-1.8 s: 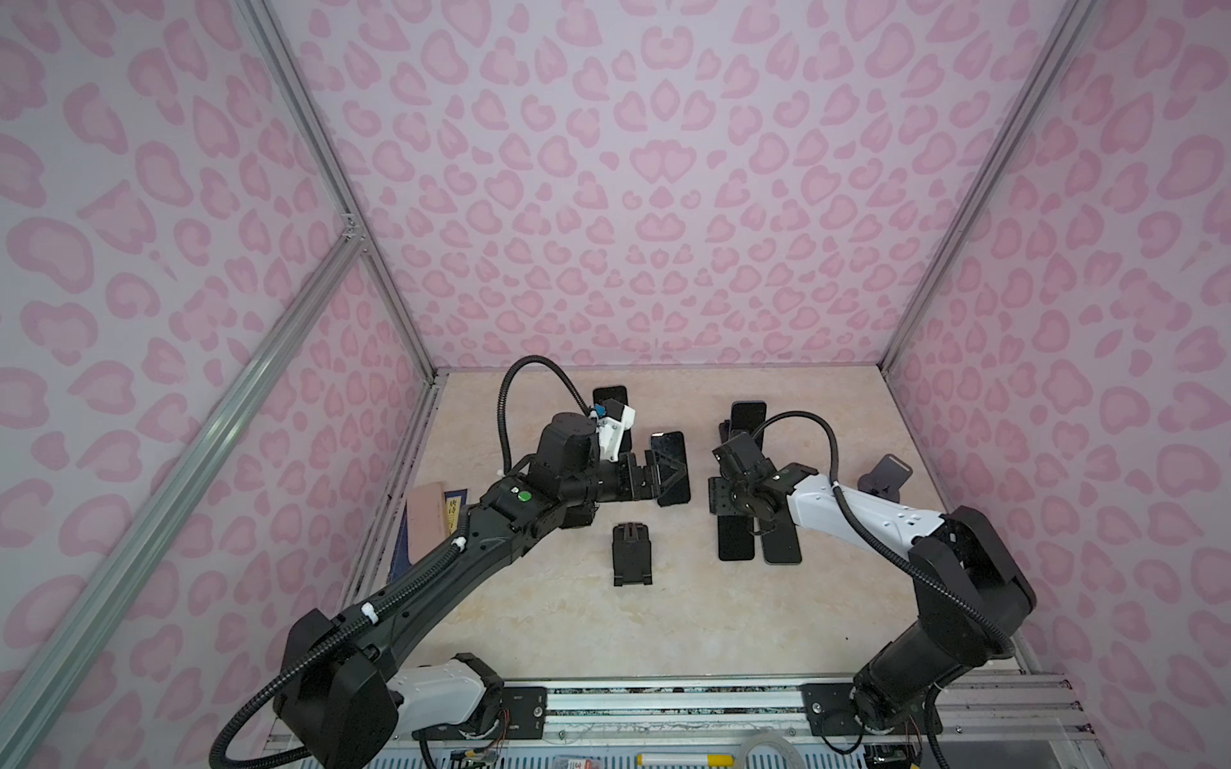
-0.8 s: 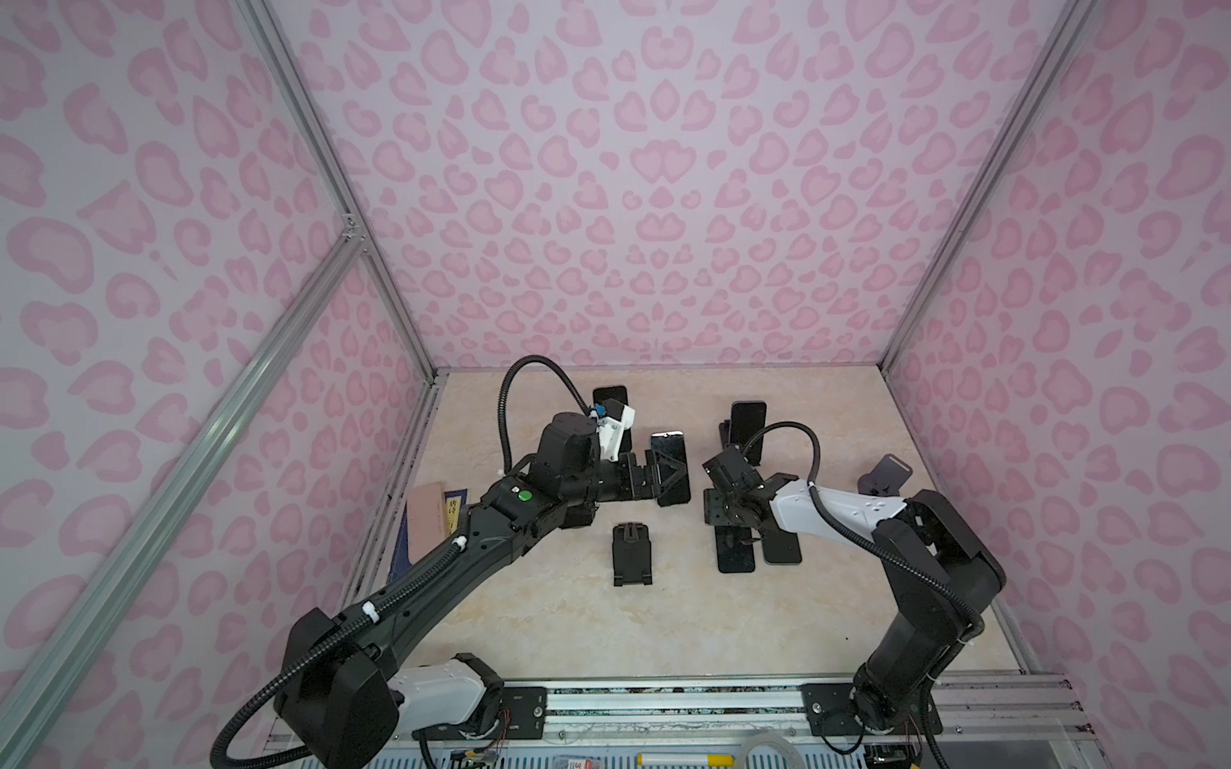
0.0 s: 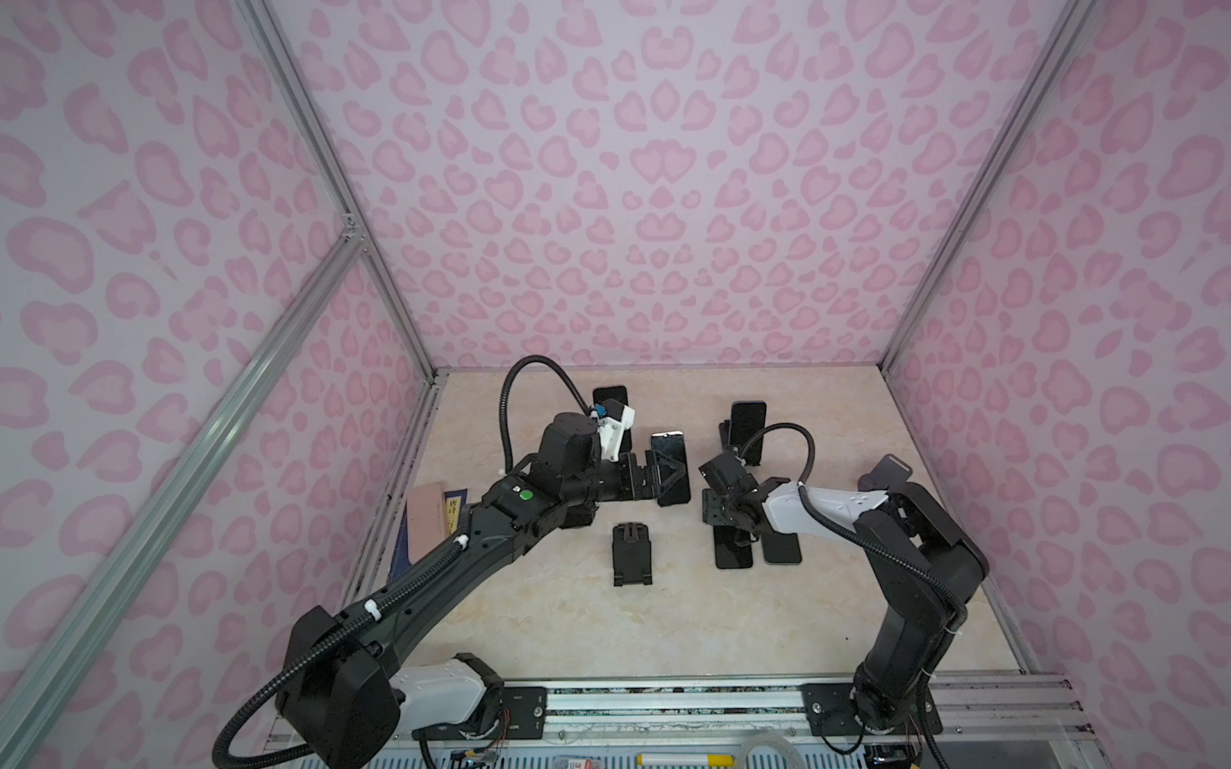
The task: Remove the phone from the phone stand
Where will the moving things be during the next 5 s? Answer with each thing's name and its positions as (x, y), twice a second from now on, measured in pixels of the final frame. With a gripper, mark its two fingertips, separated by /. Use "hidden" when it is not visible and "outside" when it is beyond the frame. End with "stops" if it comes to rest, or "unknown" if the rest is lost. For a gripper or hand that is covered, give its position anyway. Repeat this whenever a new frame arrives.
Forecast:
black folding phone stand: (631, 554) (631, 554) (631, 554) (631, 554) (631, 554) (631, 554) (631, 554) (631, 554) (672, 530) (713, 507) (759, 479)
robot's left gripper: (648, 474)/(684, 470) (647, 473)/(684, 470) (647, 473)/(684, 470) (635, 463)/(674, 461) (538, 448)/(582, 429) (525, 454)/(566, 427) (539, 456)/(578, 431) (548, 454)/(586, 429) (554, 453)/(591, 430) (570, 452)/(606, 431) (587, 451)/(621, 431)
robot's right gripper: (711, 507)/(743, 507) (710, 506)/(745, 505) (713, 508)/(749, 506) (707, 491)/(747, 487) (674, 521)/(724, 516) (604, 534)/(656, 527) (606, 542)/(657, 538) (611, 545)/(648, 543) (614, 545)/(648, 542) (665, 516)/(702, 513) (796, 452)/(833, 462)

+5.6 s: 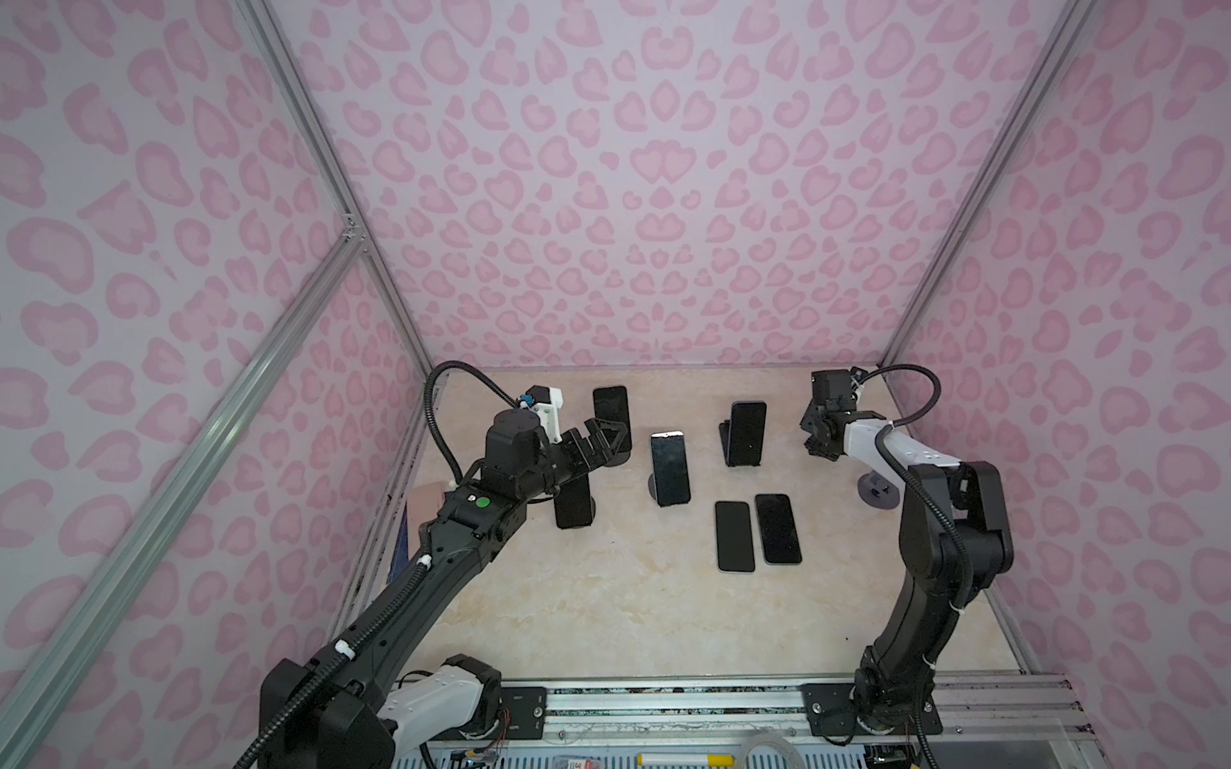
robot's left gripper: (591, 446)/(625, 428) (585, 441)/(621, 426) (587, 447)/(623, 431) (573, 435)/(612, 423) (565, 439)/(606, 425) (578, 441)/(615, 427) (590, 444)/(624, 430) (611, 447)/(640, 433) (633, 457)/(661, 446) stops
robot's right gripper: (820, 415)/(850, 428) (826, 422)/(855, 436) (822, 431)/(858, 451) (834, 398)/(878, 421) (799, 394)/(850, 408) (762, 391)/(804, 397) (751, 397)/(798, 398) (740, 395)/(787, 396) (732, 381)/(777, 383) (728, 392)/(771, 392) (726, 397)/(769, 397)

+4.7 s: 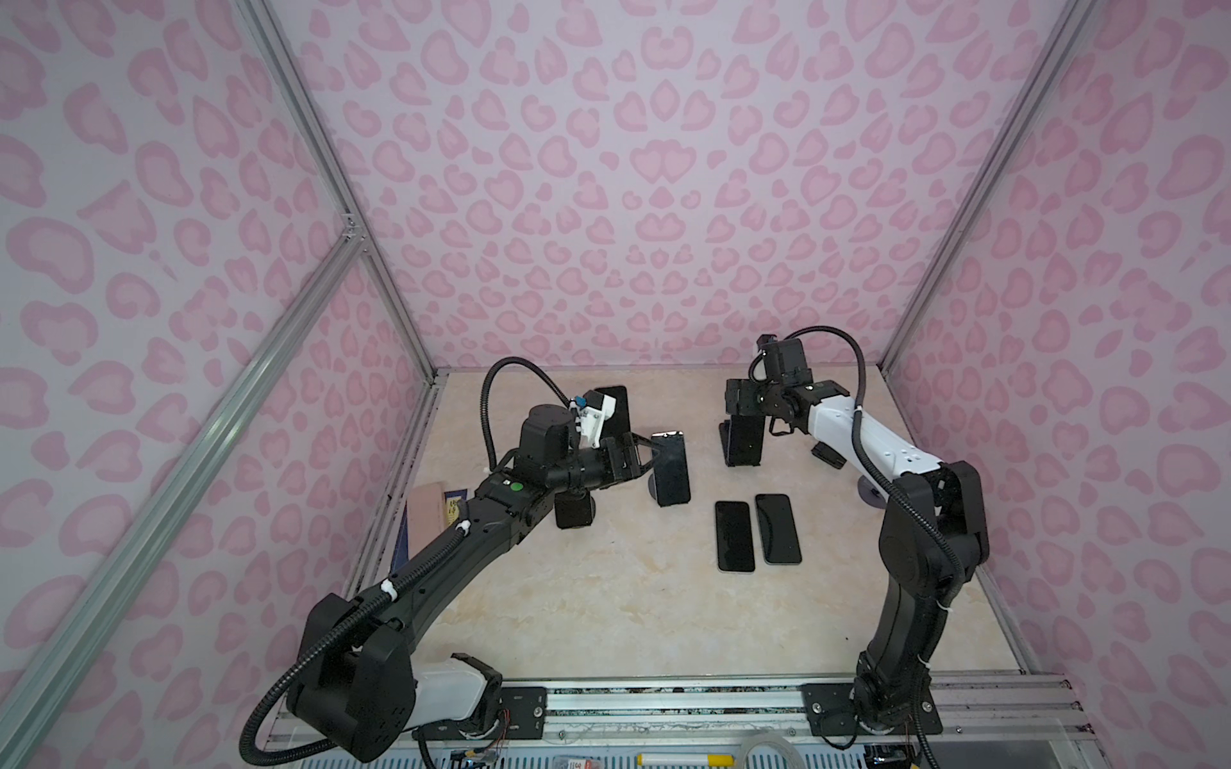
black phone: (746, 433) (746, 433) (746, 433) (746, 433) (747, 432) (748, 431) (751, 429) (756, 424) (764, 422) (760, 441) (731, 485)
robot's left gripper: (640, 462)/(668, 452) (641, 461)/(668, 451) (641, 460)/(668, 451) (641, 460)/(668, 450) (641, 460)/(668, 450) (641, 460)/(668, 450) (640, 459)/(668, 449) (639, 457)/(667, 448) (621, 446)/(651, 437) (558, 431)/(591, 412) (564, 437)/(596, 416)
robot's right gripper: (727, 395)/(770, 395) (725, 400)/(768, 401) (725, 412)/(765, 414) (725, 415)/(763, 416) (728, 416)/(761, 418) (734, 419)/(766, 421) (737, 417)/(769, 418) (742, 411)/(775, 412) (746, 405)/(781, 406) (747, 429)/(784, 429) (713, 475)/(750, 474)

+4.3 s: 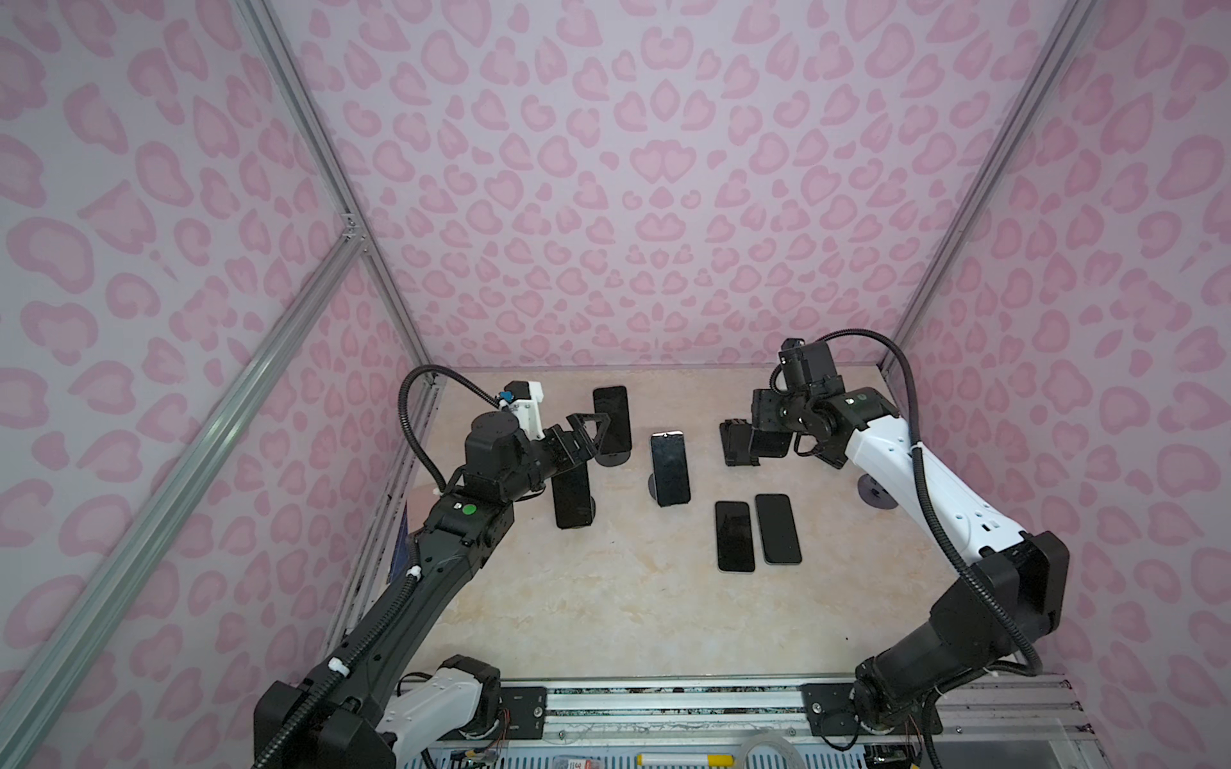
black phone: (771, 423) (742, 467) (714, 512) (694, 541) (688, 547) stops
robot's right gripper: (753, 408)/(790, 409) (727, 455)/(764, 454) (692, 502)/(728, 502) (672, 529)/(707, 528) stops

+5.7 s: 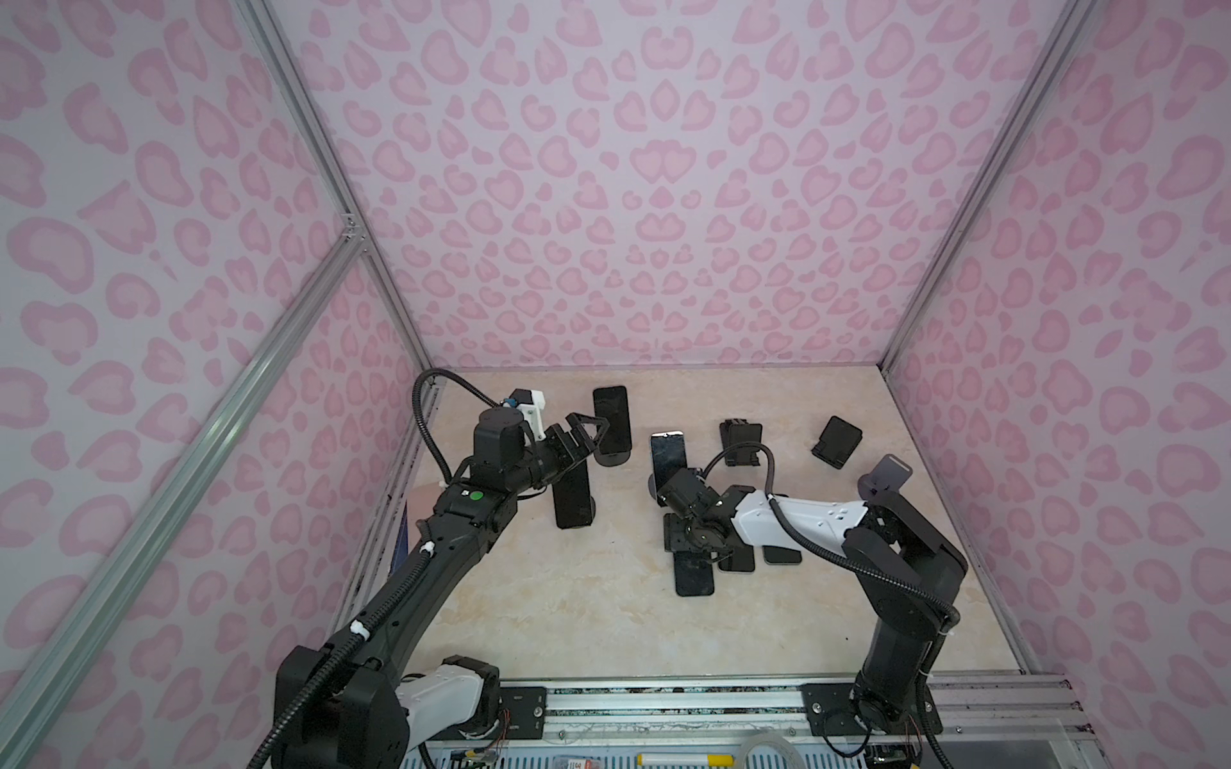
robot's left gripper: (579, 446)/(607, 423) (579, 446)/(607, 423) (579, 446)/(607, 422) (579, 446)/(607, 422) (579, 446)/(607, 423) (547, 432)/(580, 411) (508, 486)/(548, 459) (522, 497)/(573, 480) (545, 479)/(595, 470) stops
robot's right gripper: (668, 539)/(703, 538) (668, 544)/(702, 543) (667, 543)/(704, 541) (669, 542)/(704, 541) (674, 535)/(708, 535) (668, 517)/(713, 515) (710, 481)/(756, 481) (723, 483)/(771, 479) stops

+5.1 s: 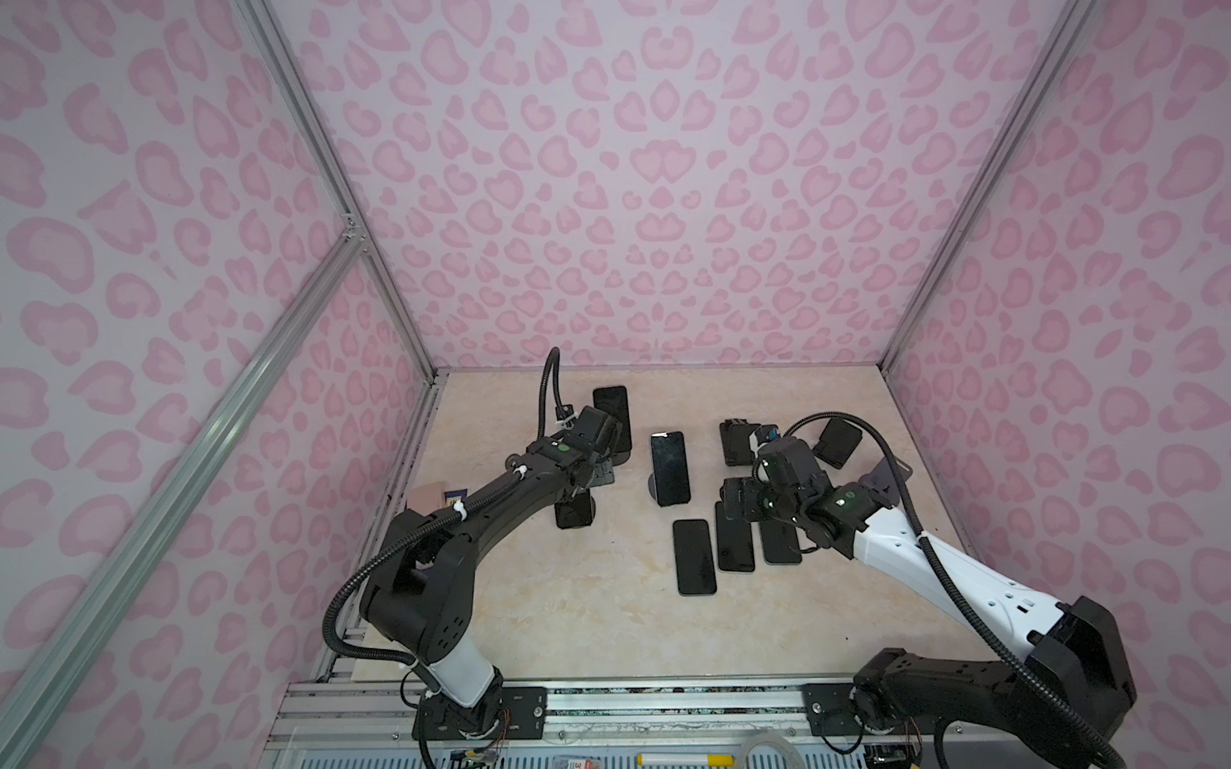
black phone: (571, 490) (571, 487) (570, 484) (569, 481) (589, 500) (608, 519) (625, 537) (632, 548) (639, 559) (644, 563) (648, 565)
robot's left gripper: (548, 473)/(595, 466) (548, 468)/(589, 462) (551, 466)/(587, 461) (548, 455)/(587, 449) (560, 471)/(601, 466) (583, 488)/(624, 486) (609, 504)/(649, 503) (621, 515)/(661, 514) (622, 530)/(661, 529) (627, 537)/(664, 537) (630, 544)/(667, 544)
robot's right gripper: (722, 492)/(769, 488) (721, 492)/(768, 488) (720, 491)/(767, 487) (715, 489)/(760, 487) (695, 492)/(732, 494) (698, 492)/(733, 495) (705, 496)/(740, 499) (716, 491)/(752, 495) (729, 498)/(765, 502) (733, 507)/(769, 512) (737, 513)/(773, 518)

